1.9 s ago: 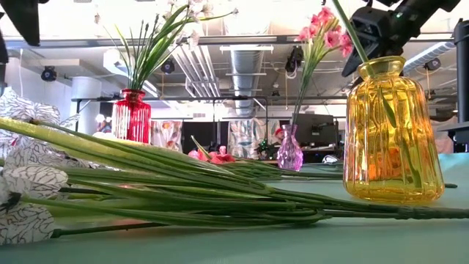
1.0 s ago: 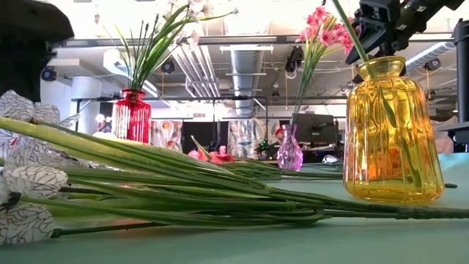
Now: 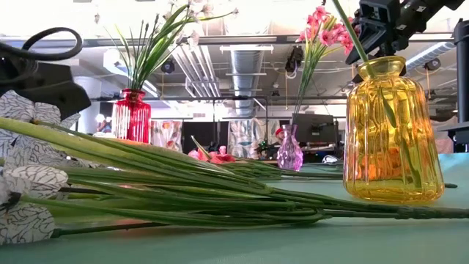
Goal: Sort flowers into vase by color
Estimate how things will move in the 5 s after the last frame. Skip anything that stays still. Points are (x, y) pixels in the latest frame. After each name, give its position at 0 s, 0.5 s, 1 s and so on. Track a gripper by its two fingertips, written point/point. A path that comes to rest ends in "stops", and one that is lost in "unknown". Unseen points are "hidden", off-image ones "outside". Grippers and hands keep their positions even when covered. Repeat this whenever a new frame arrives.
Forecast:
robot's left gripper: (41, 183)/(62, 183) (26, 187)/(33, 188) outside outside outside outside outside outside outside outside outside
robot's right gripper: (345, 63)/(352, 80) (345, 63)/(352, 80) (345, 64)/(351, 80) (348, 59)/(354, 78) (356, 44)/(359, 68) (370, 18)/(370, 48) outside/(369, 28) outside/(346, 5) outside outside outside

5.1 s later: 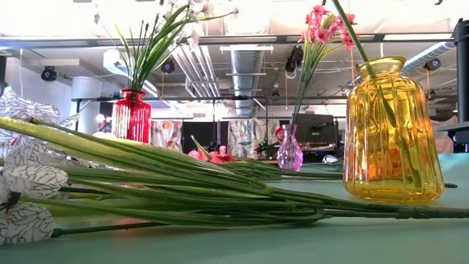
flower with thick green stem and pale leaf: hidden hidden hidden hidden hidden (358, 7) (377, 23) (374, 43) (374, 61) (376, 80) (377, 87)
robot's right gripper: outside outside outside outside outside outside outside outside outside outside outside/(384, 10)

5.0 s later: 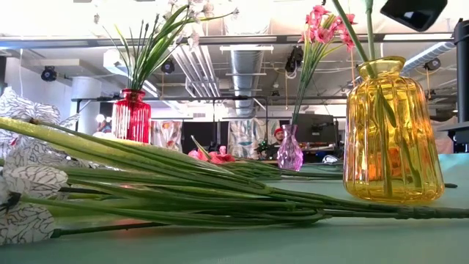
robot's right gripper: outside/(384, 10) outside/(421, 35) (415, 84)/(404, 97) (370, 112)/(367, 120) (343, 103)/(344, 109) (337, 103)/(337, 113) (328, 139)/(330, 146) (323, 143)/(326, 149) (324, 143)/(325, 148) stops

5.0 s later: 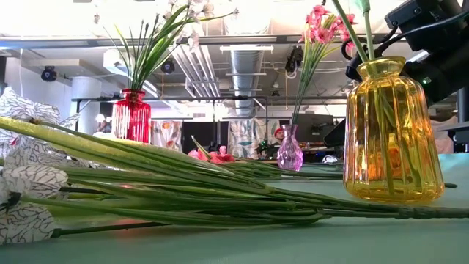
pink flower bunch: (260, 166) (260, 166) (260, 166) (260, 166) (260, 166) (260, 166) (260, 166) (260, 166) (258, 166) (259, 158) (267, 128)
robot's right gripper: (323, 143)/(323, 146) (323, 144)/(324, 146) (323, 144)/(324, 146) (306, 120)/(306, 124) (295, 136)/(298, 138) (291, 151)/(296, 152) (295, 159)/(296, 156) (295, 192)/(296, 186) (309, 194)/(308, 189) (315, 184)/(315, 184) (321, 123)/(321, 123)

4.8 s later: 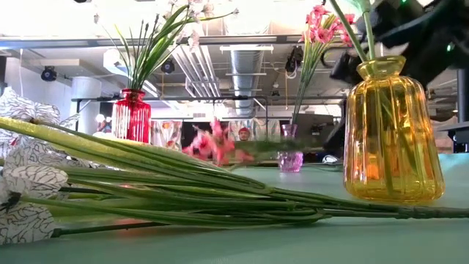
pink flower bunch: (264, 147) (272, 100) (280, 53) (285, 10) hidden hidden hidden hidden hidden hidden hidden
robot's right gripper: (323, 152)/(323, 152) (323, 100)/(323, 100) (330, 64)/(329, 64) (323, 16)/(323, 16) outside outside outside outside outside outside outside

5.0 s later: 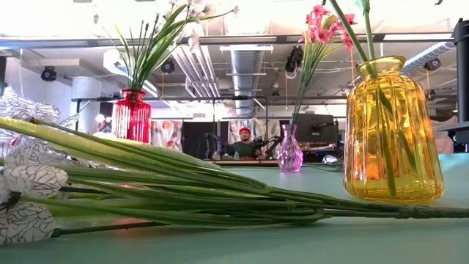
robot's right gripper: outside outside outside outside outside outside outside outside outside outside (276, 1)/(276, 1)

